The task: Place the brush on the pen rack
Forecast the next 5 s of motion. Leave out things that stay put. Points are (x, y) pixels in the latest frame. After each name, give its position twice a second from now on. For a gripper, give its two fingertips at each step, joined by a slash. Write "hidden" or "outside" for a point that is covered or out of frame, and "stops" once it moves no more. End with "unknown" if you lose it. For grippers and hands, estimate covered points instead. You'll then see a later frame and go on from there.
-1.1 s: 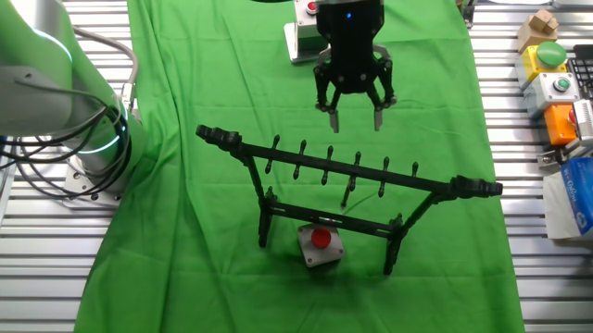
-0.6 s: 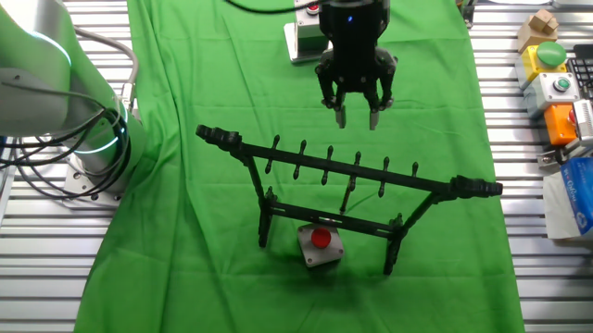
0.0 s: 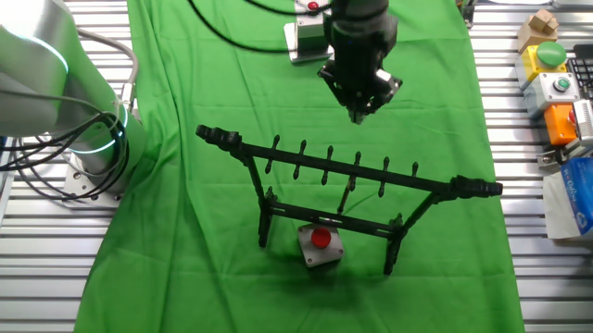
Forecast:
gripper: (357, 117)/(362, 119) (362, 110)/(362, 110) (361, 108)/(361, 108) (361, 109)/(361, 109) (361, 109)/(361, 109) (359, 109)/(359, 109) (358, 109)/(358, 109) (358, 109)/(358, 109) (380, 118)/(380, 118) (424, 143)/(424, 143) (421, 142)/(421, 142)

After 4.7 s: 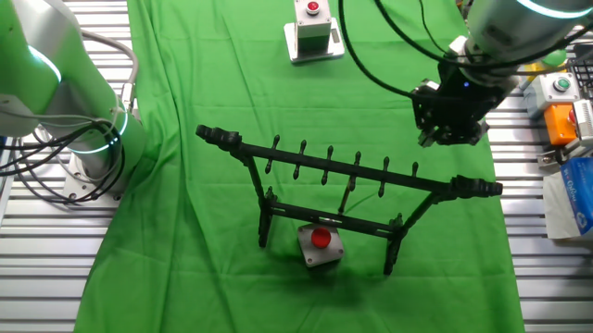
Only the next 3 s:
gripper: (425, 141)/(425, 141) (424, 142)/(424, 142) (422, 142)/(422, 142) (425, 142)/(425, 142) (446, 142)/(446, 142) (457, 152)/(457, 152) (456, 153)/(456, 153)

